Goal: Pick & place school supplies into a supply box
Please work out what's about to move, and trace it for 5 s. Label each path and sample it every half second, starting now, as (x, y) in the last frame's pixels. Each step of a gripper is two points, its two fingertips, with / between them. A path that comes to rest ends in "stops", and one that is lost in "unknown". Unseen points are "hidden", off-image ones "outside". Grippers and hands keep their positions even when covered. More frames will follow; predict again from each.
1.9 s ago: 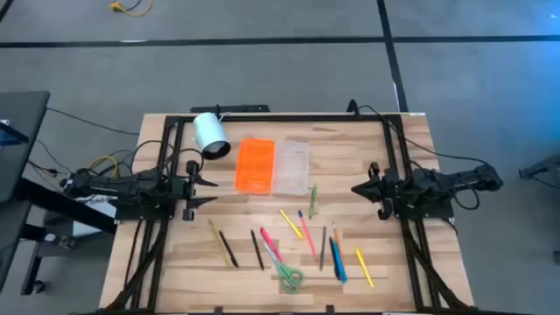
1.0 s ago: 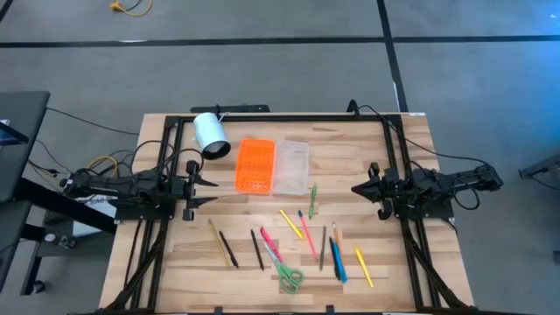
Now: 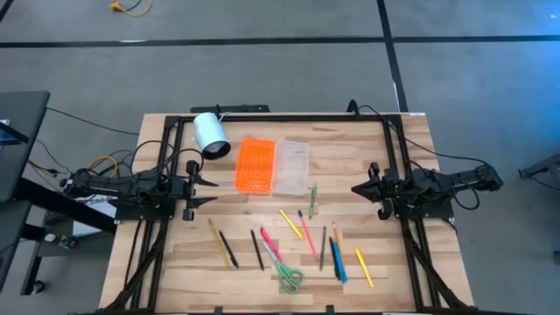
robot's left gripper: (219, 187)/(218, 198) (219, 187)/(218, 198) (214, 178)/(210, 185) (212, 171)/(209, 177) (214, 172)/(210, 176) (213, 160)/(211, 167) (224, 171)/(221, 179) (231, 210)/(232, 217) (224, 234)/(230, 238) (216, 243)/(223, 247) (209, 238)/(217, 243)
robot's right gripper: (351, 190)/(351, 190) (351, 190)/(351, 190) (352, 180)/(352, 180) (366, 149)/(366, 149) (361, 152)/(361, 152) (370, 157)/(370, 157) (360, 157)/(360, 156) (337, 168)/(337, 167) (333, 177)/(334, 175) (333, 185)/(333, 183) (332, 174)/(332, 172)

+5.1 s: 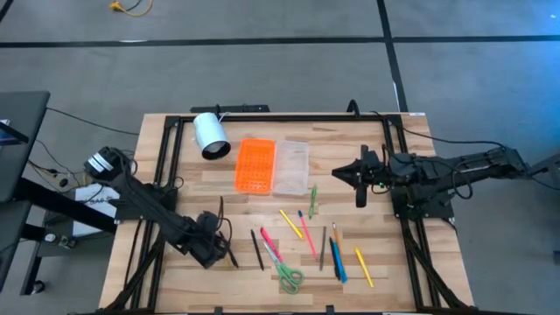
wooden pencil: (219, 242) hidden hidden (233, 234) (244, 236) (264, 241) (284, 245) (292, 249) (292, 252) (292, 255) (291, 257)
black pen: (228, 249) (232, 246) (235, 245) (239, 249) stops
robot's left gripper: (210, 239)/(218, 243) (215, 244)/(223, 247) (216, 238)/(221, 243) (220, 239)/(220, 239) (228, 238)/(228, 238) (253, 228)/(253, 228) (264, 220)/(264, 220) (262, 235)/(262, 235) (283, 222)/(286, 226) (297, 232)/(301, 240) (297, 237)/(300, 245)

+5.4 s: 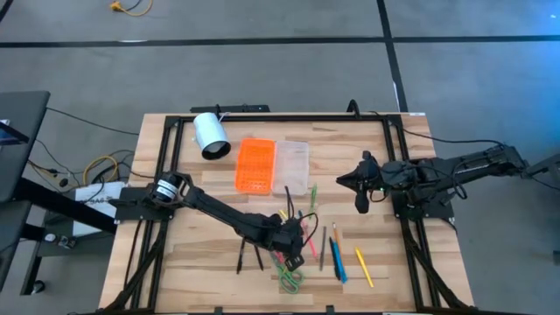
yellow pen: (291, 224) (291, 224) (276, 211) (272, 210) (270, 209) stops
robot's left gripper: (293, 240)/(298, 248) (295, 241)/(298, 249) (295, 242)/(299, 250) (280, 232)/(285, 240) (289, 239)/(293, 246) (295, 248)/(299, 255) (289, 248)/(290, 249) (290, 247)/(290, 247) (295, 245)/(295, 246) (298, 223)/(298, 223) (298, 170)/(298, 171)

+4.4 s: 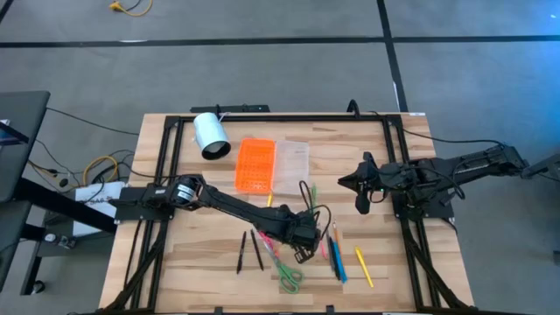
robot's left gripper: (299, 233)/(299, 233) (297, 179)/(297, 179) (293, 153)/(294, 154) (294, 161)/(294, 162) (291, 161)/(296, 164) (302, 163)/(308, 171) (285, 173)/(287, 184) (290, 185)/(289, 197) (282, 188)/(281, 200) (264, 171)/(264, 185) (241, 168)/(241, 182)
robot's right gripper: (338, 183)/(338, 181) (338, 183)/(338, 181) (339, 183)/(339, 182) (339, 183)/(339, 182) (339, 183)/(339, 182) (341, 188)/(342, 186) (344, 202)/(345, 200) (334, 213)/(335, 212) (332, 219)/(332, 218) stops

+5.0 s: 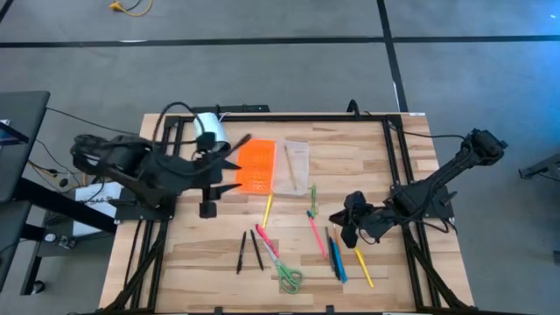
yellow mechanical pencil: (364, 267) (364, 267) (364, 267) (364, 267) (364, 267) (364, 266) (364, 265) (364, 263) (362, 259) (358, 254) (348, 245)
robot's left gripper: (241, 168)/(241, 182) (231, 184)/(233, 195) (231, 189)/(234, 199) (230, 183)/(234, 193) (230, 183)/(234, 193) (231, 183)/(234, 193) (231, 183)/(234, 193) (230, 178)/(234, 187) stops
robot's right gripper: (329, 219)/(330, 218) (338, 240)/(339, 239) (366, 259)/(366, 259) (362, 258)/(365, 255) (359, 262)/(363, 260) (363, 263)/(367, 261) (361, 266)/(365, 264) (359, 257)/(362, 256) (357, 252)/(359, 251) (347, 242)/(347, 241) (339, 230)/(340, 230)

